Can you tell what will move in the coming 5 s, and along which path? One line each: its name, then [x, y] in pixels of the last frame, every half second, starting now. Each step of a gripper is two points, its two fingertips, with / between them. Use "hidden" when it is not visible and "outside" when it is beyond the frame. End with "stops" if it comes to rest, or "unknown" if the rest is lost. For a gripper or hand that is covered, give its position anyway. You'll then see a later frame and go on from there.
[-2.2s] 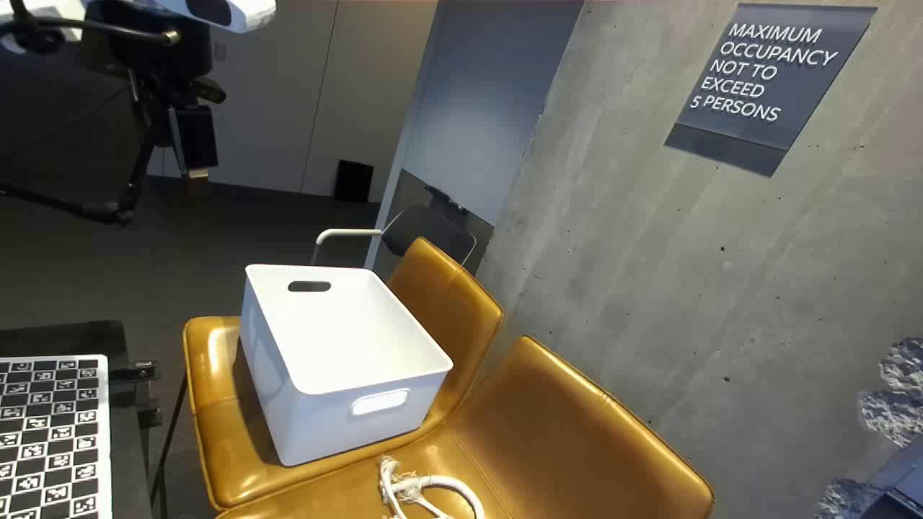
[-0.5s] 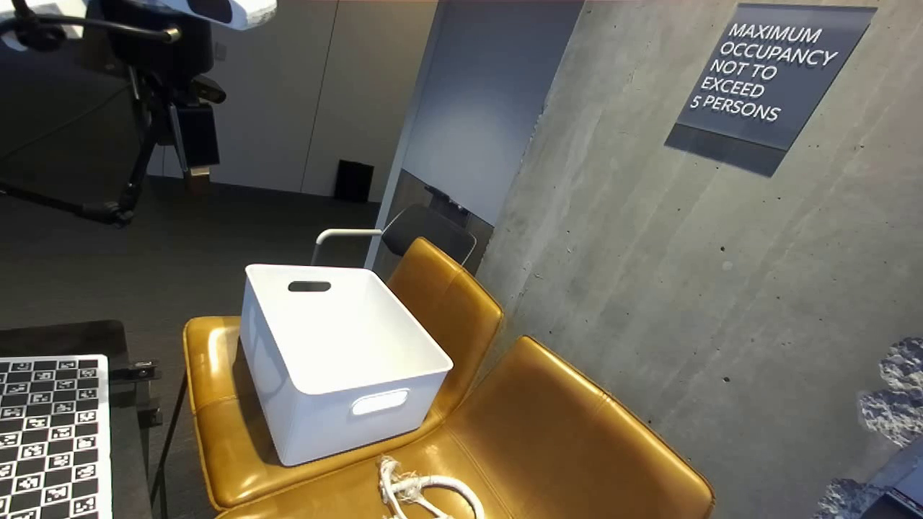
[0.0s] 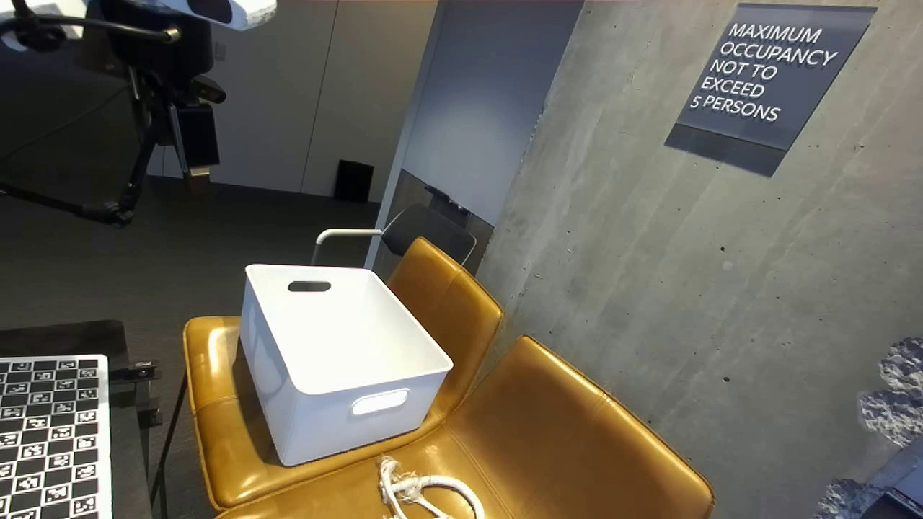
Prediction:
gripper: [198, 189]/[170, 146] [211, 247]/[186, 202] [251, 403]/[223, 335] [313, 517]/[277, 435] outside outside outside outside outside outside outside

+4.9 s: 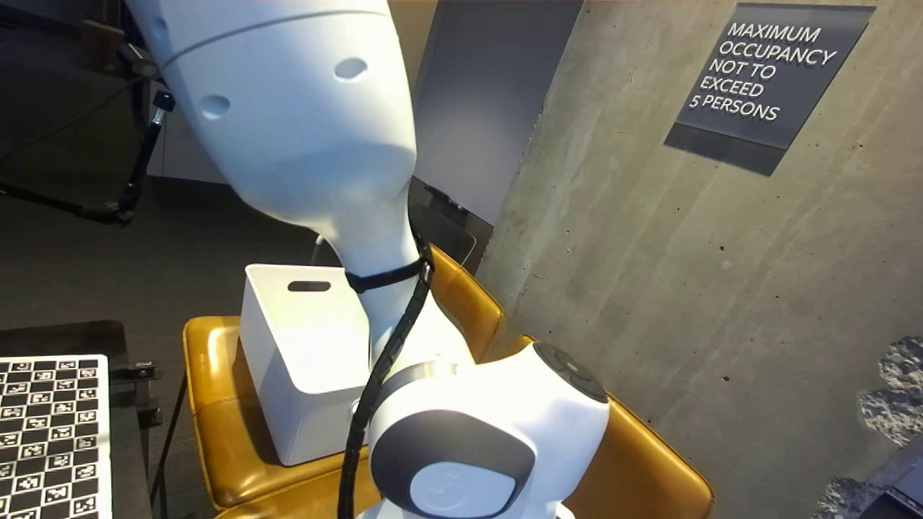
thick white rope: hidden [433, 509] [478, 409] [447, 353] [422, 300] [407, 236] [371, 175] [384, 233] [358, 327] [335, 366] [335, 366]
gripper: outside outside [497, 368]/[491, 364] [466, 249]/[461, 247] [425, 204]/[420, 202] [407, 99]/[403, 99] [416, 44]/[412, 44] [416, 135]/[411, 134] [406, 180]/[402, 179] [417, 230]/[393, 222] [458, 353]/[403, 327]

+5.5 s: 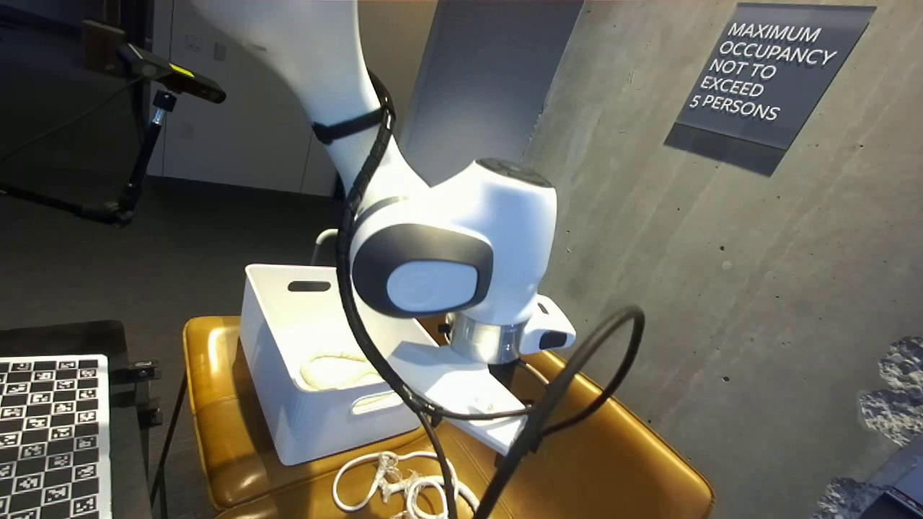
gripper: [498, 458]/[439, 423] [496, 498]/[444, 462] outside/[456, 492] outside/[451, 509] outside outside outside outside/[459, 514] outside/[454, 505] outside outside

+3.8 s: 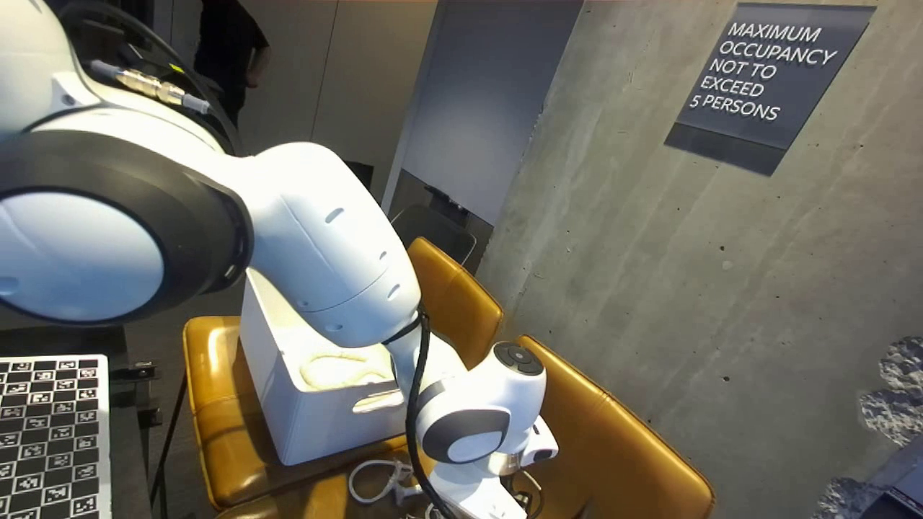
thick white rope: hidden hidden hidden hidden hidden hidden hidden [456, 501] [460, 434] [447, 343] [427, 280]
gripper: outside/[456, 503] outside outside outside outside outside outside [493, 493]/[488, 490] [509, 397]/[503, 395] [519, 297]/[512, 296] [485, 176]/[479, 176]

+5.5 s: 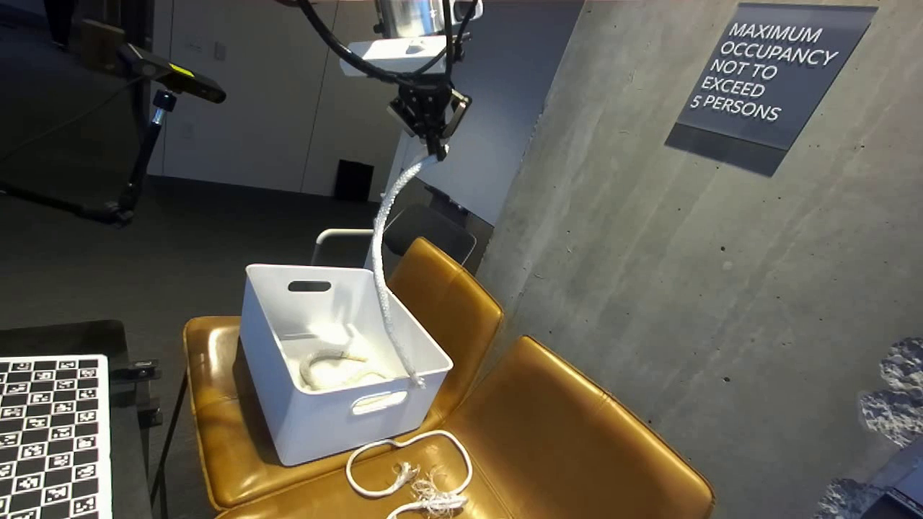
thick white rope: [394, 257] [389, 288] [387, 283] [374, 257] [354, 254] [339, 290] [327, 323] [317, 346] stops
gripper: [442, 159]/[437, 159] [428, 196]/[423, 196] [418, 200]/[414, 200] [410, 166]/[406, 166] [401, 209]/[396, 209] [384, 253]/[379, 253] [373, 275]/[363, 274] [407, 304]/[372, 296] [445, 369]/[396, 353] [458, 454]/[404, 425] [483, 518]/[427, 481]

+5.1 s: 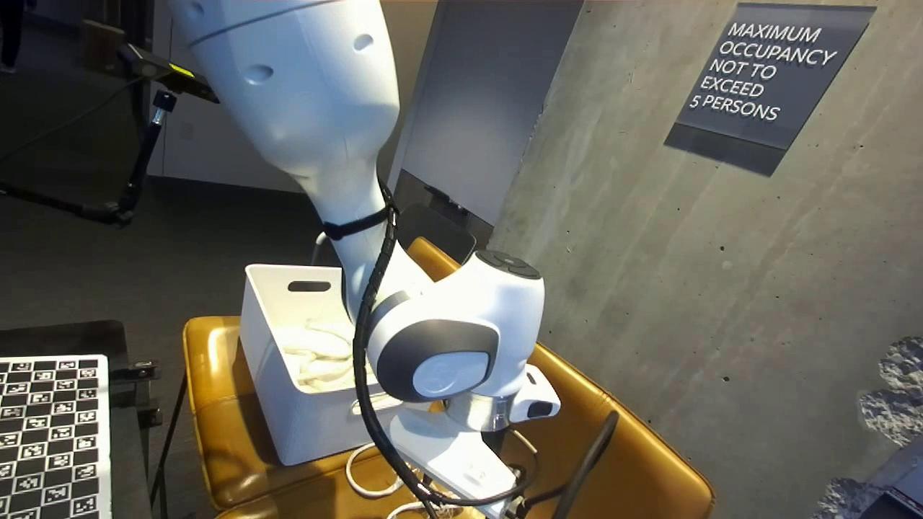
long thin white rope: [428, 509] [428, 509] [428, 509] [428, 509] [429, 509] [431, 506] [455, 454] [433, 395] [402, 345] [394, 324] [397, 300]
gripper: outside/[431, 485] outside outside outside outside [499, 506]/[496, 504] [489, 383]/[486, 382] [458, 255]/[455, 254] [413, 149]/[410, 149] [403, 137]/[400, 137] [407, 83]/[404, 83]

